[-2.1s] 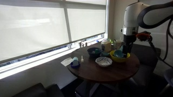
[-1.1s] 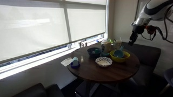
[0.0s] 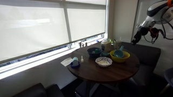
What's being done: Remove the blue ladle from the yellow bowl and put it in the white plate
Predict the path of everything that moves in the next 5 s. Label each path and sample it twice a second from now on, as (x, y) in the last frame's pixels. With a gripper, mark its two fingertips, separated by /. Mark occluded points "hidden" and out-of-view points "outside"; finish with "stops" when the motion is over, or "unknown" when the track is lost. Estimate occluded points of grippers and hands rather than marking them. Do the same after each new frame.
gripper: (133, 45)/(132, 43) (129, 46)/(130, 42) (127, 48)/(128, 44) (123, 48)/(126, 43) (121, 48)/(124, 43) (120, 49)/(122, 44) (122, 49)/(123, 44) (121, 50)/(122, 46) (120, 50)/(121, 48) (121, 50)/(121, 49) (121, 51)/(121, 50)

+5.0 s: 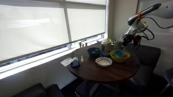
blue ladle: (119, 53) (120, 53) (121, 54) (121, 54) (121, 54) (121, 54) (121, 54) (121, 54) (121, 54) (121, 53) (124, 49)
gripper: (121, 51)/(121, 50) (121, 50)/(122, 48) (122, 50)/(122, 46) (127, 50)/(126, 46) (130, 50)/(129, 46) (132, 50)/(132, 47) (130, 47)/(131, 46) (126, 49)/(128, 48) (125, 52)/(127, 52) (126, 54)/(126, 54) (133, 50)/(133, 50)

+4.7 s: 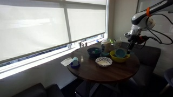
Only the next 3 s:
blue ladle: (122, 53) (126, 47) (127, 44) (125, 44) (120, 48) (114, 53) (107, 59)
gripper: (127, 54)/(128, 54) (134, 48)/(134, 48) (133, 43)/(134, 42) (133, 43)/(134, 42) (121, 47)/(121, 46) (109, 52)/(109, 52) (110, 59)/(109, 57)

